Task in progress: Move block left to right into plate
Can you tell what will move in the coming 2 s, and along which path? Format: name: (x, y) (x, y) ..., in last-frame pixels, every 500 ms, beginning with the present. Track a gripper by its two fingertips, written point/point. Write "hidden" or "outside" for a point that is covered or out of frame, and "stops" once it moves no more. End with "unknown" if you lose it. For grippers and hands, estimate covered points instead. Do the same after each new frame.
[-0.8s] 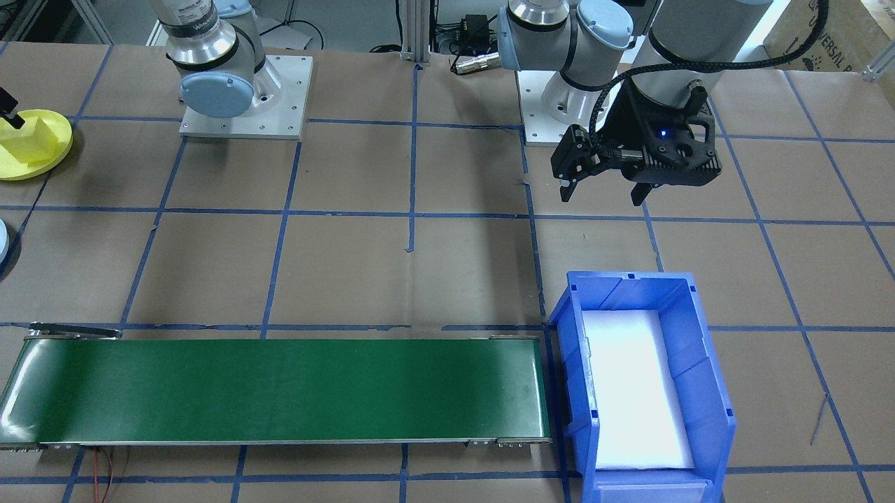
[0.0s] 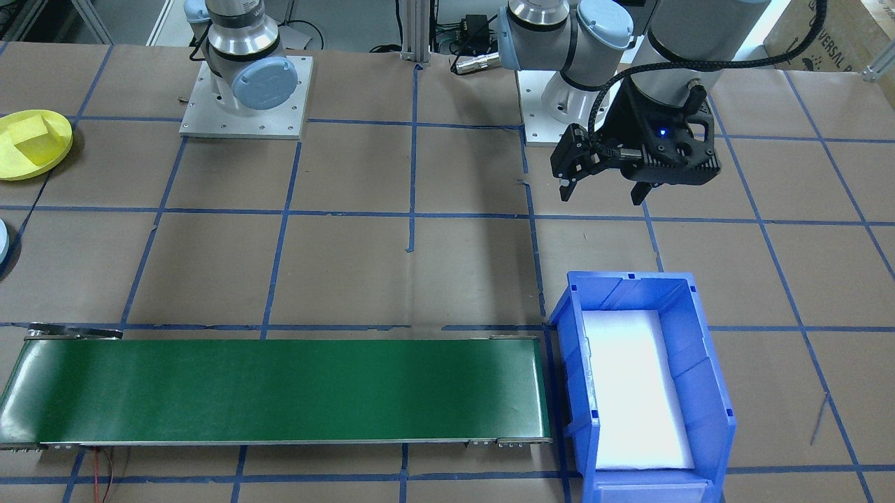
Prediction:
left gripper: outside (29, 129)/(0, 130) (149, 134)/(97, 136) (284, 139)/(205, 144) (272, 141)/(193, 144)

